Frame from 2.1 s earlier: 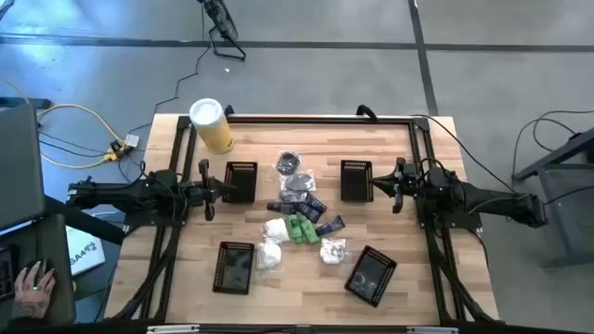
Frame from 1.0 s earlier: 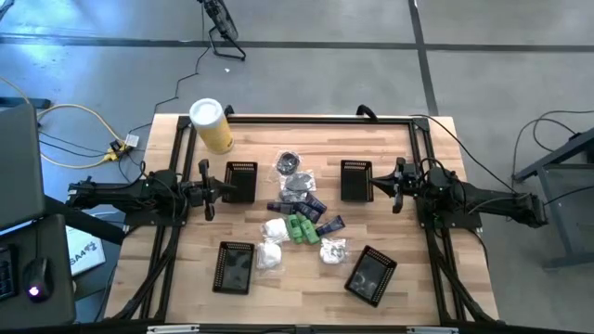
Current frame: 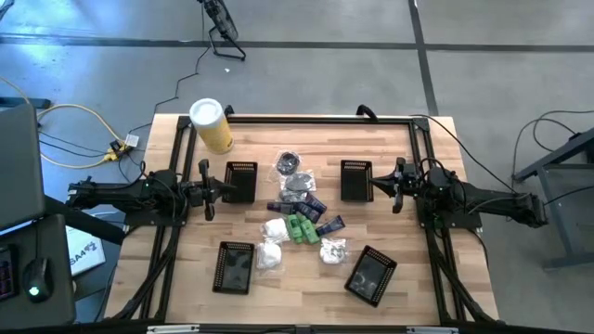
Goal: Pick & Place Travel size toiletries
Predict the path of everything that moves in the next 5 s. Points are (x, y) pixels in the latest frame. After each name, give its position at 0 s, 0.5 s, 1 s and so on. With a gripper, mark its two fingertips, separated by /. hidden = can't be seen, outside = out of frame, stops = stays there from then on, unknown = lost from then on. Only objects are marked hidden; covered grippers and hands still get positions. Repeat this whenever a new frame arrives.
robot's left gripper: (237, 190)/(237, 191) (237, 190)/(237, 190) (237, 192)/(237, 193) (237, 192)/(237, 193) (237, 190)/(237, 191) (236, 187)/(236, 187) (241, 186)/(241, 186) (248, 185)/(248, 185) stops
robot's right gripper: (370, 180)/(370, 180) (370, 180)/(370, 180) (370, 181)/(370, 180) (370, 180)/(370, 180) (375, 173)/(375, 173) (368, 180)/(368, 180) (357, 182)/(357, 182) (346, 186)/(346, 186) (346, 199)/(346, 199) (333, 215)/(333, 215) (317, 217)/(317, 217)

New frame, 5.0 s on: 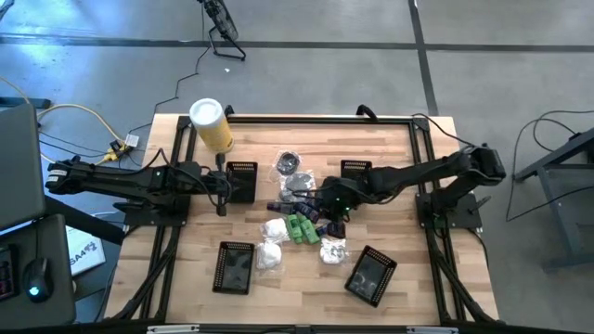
dark blue toiletry tube: (330, 225) (330, 225) (330, 225) (330, 225) (330, 225) (330, 225) (330, 225) (330, 225) (331, 225) (331, 220) (329, 213)
robot's right gripper: (317, 217)/(317, 217) (313, 216)/(313, 216) (311, 216)/(311, 213) (309, 216)/(309, 198) (317, 233)/(314, 217) (320, 238)/(317, 225) (318, 240)/(314, 227) (319, 238)/(317, 228) (319, 236)/(317, 229) (315, 226)/(313, 218) (314, 191)/(315, 182)

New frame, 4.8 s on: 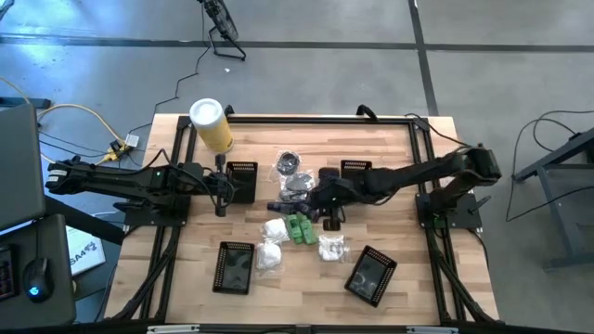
dark blue toiletry tube: (329, 213) hidden hidden hidden hidden hidden hidden (354, 189) (354, 189) hidden hidden
robot's right gripper: (312, 207)/(312, 199) (322, 173)/(325, 165) (340, 162)/(344, 155) (340, 168)/(345, 162) (343, 174)/(348, 169) (343, 176)/(350, 170) (336, 170)/(340, 166) (326, 170)/(327, 169) (322, 183)/(323, 181) (322, 192)/(323, 191) (324, 197)/(324, 196)

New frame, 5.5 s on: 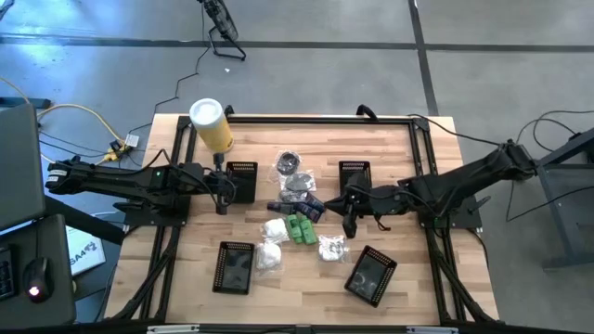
robot's right gripper: (324, 204)/(324, 204) (323, 216)/(323, 215) (321, 233)/(321, 233) (319, 235)/(319, 235) (324, 243)/(324, 243) (322, 241)/(322, 241) (320, 245)/(326, 234) (326, 262)/(330, 244) (328, 260)/(331, 242) (332, 271)/(335, 252) (337, 275)/(340, 257)

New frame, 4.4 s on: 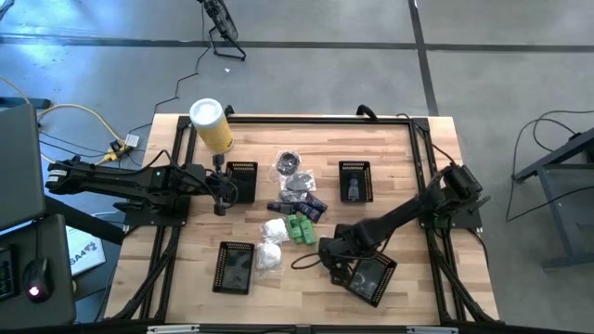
clear packet of cotton swabs: hidden (332, 248) (330, 251) (320, 248) stops
robot's right gripper: (332, 272)/(335, 254) (338, 275)/(341, 256) (327, 270)/(329, 252) (309, 260)/(313, 244) (313, 261)/(317, 243) (324, 265)/(329, 247) (323, 262)/(329, 245) (331, 259)/(337, 241) (326, 258)/(334, 241) (325, 255)/(334, 240) (328, 254)/(340, 241)

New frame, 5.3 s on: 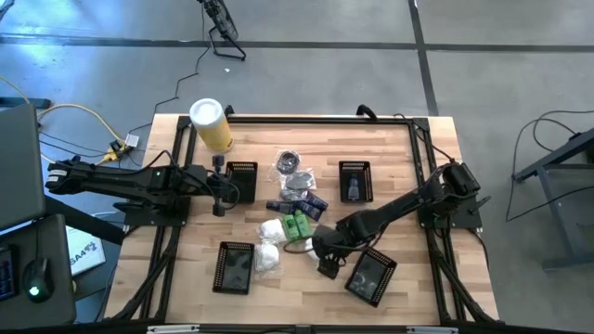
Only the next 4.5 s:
robot's right gripper: (324, 266)/(332, 250) (309, 277)/(318, 262) (299, 270)/(309, 257) (293, 284)/(301, 272) (288, 288)/(294, 275) (287, 284)/(293, 271) (298, 261)/(308, 250) (307, 262)/(317, 252) (294, 263)/(302, 250) (291, 266)/(299, 253)

